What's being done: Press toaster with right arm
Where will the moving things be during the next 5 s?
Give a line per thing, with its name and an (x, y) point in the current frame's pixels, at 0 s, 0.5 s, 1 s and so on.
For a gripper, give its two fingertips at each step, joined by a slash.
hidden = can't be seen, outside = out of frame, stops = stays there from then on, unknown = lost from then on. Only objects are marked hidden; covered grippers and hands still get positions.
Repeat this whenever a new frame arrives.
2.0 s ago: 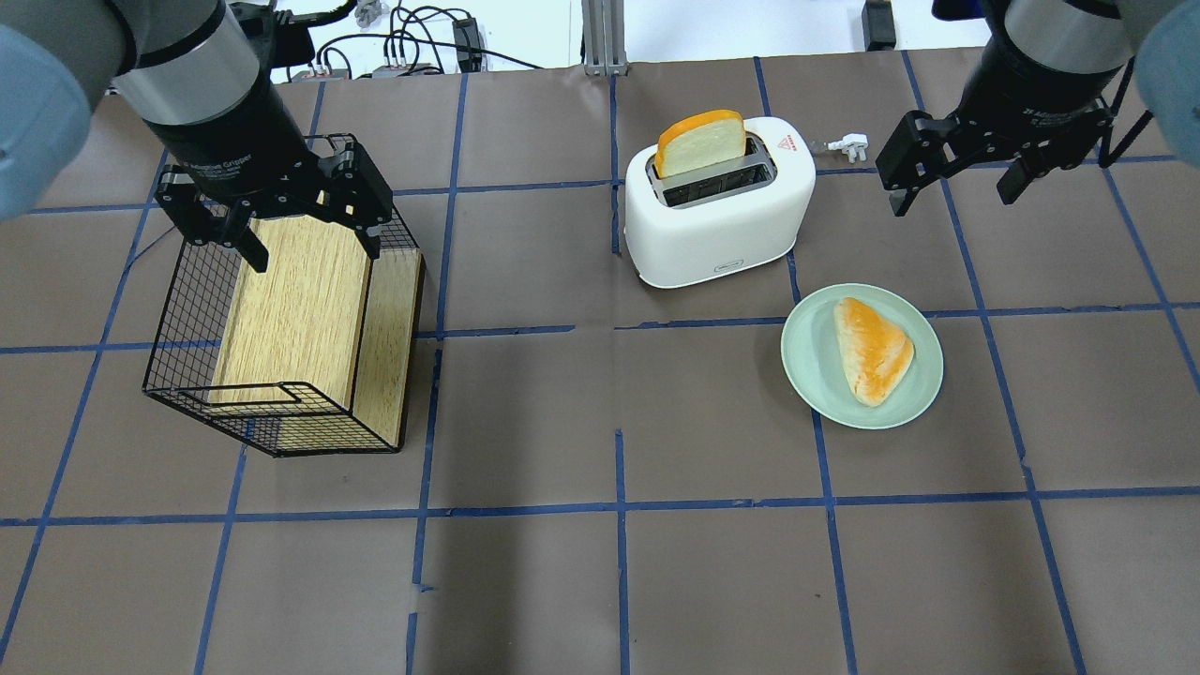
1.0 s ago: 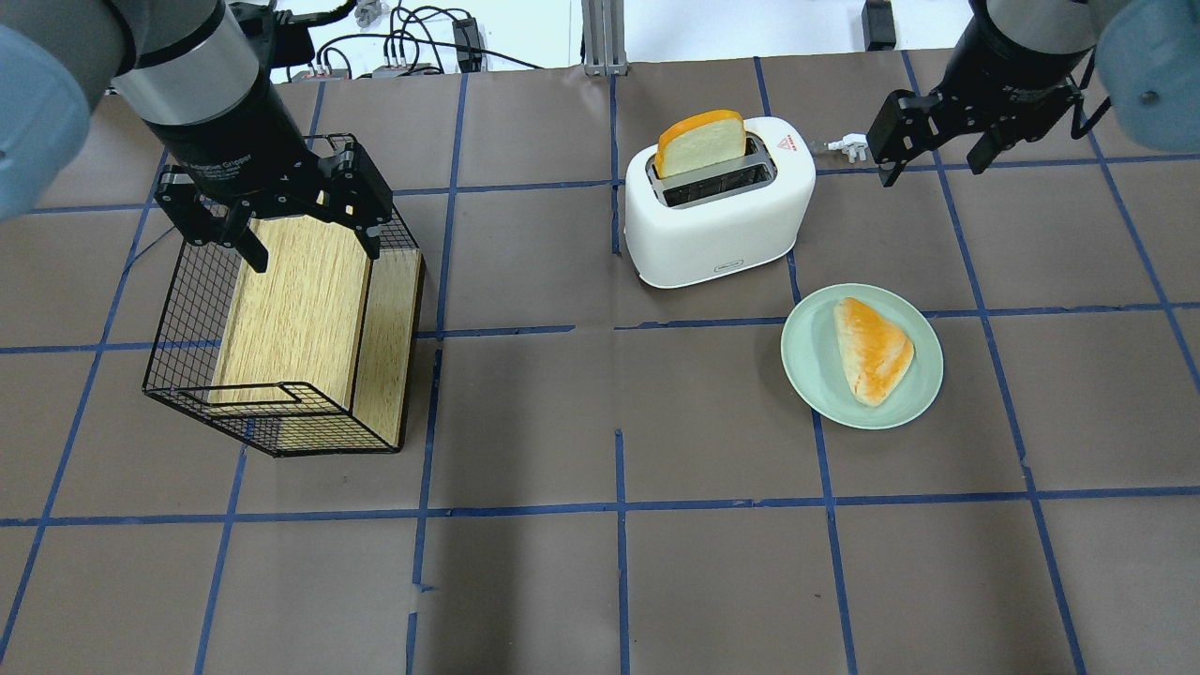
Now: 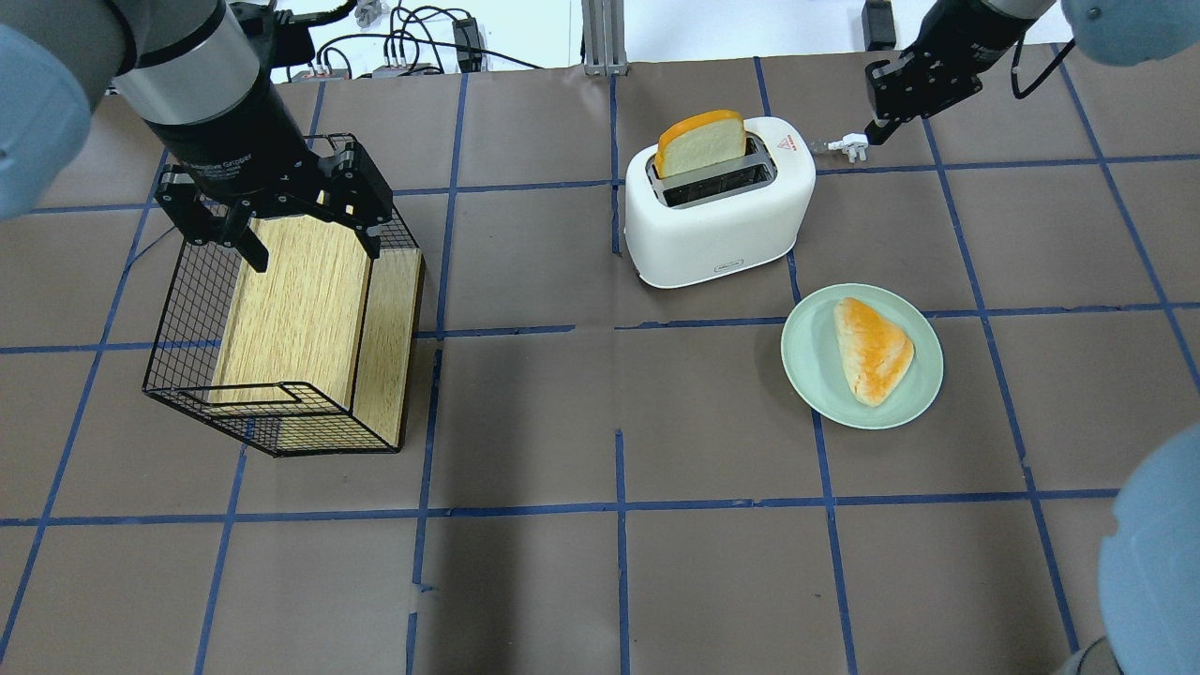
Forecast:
robot's right gripper: (872, 137)/(872, 137) (846, 129)/(846, 129) (829, 129)/(829, 129) (830, 145)/(830, 145) (828, 158)/(828, 158) (826, 162)/(826, 162) (823, 169)/(824, 169) (828, 159)/(829, 159) (833, 135)/(833, 135) (826, 143)/(826, 143) (824, 146)/(824, 146)

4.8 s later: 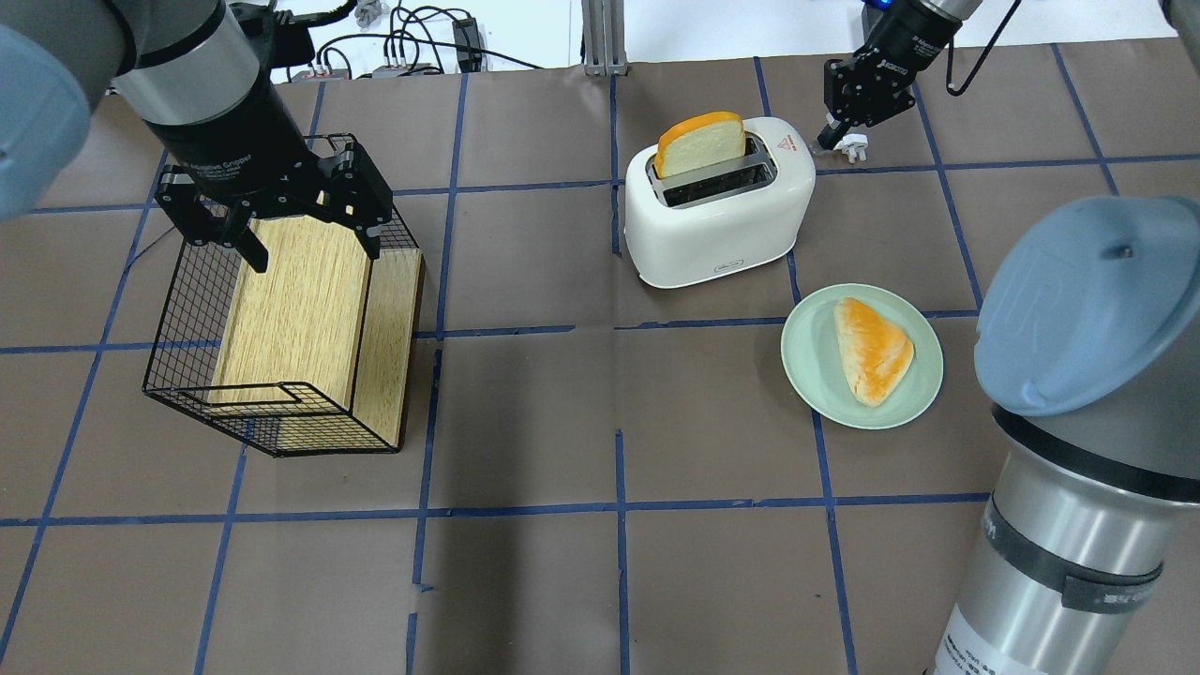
robot's right gripper: (825, 144)/(825, 144) (822, 152)/(823, 152) (818, 163)/(819, 163) (816, 172)/(816, 172) (815, 176)/(815, 176) (814, 176)/(815, 177) (839, 139)/(844, 140) (853, 81)/(903, 71) (844, 56)/(923, 26) (850, 109)/(935, 89) (888, 195)/(980, 177)

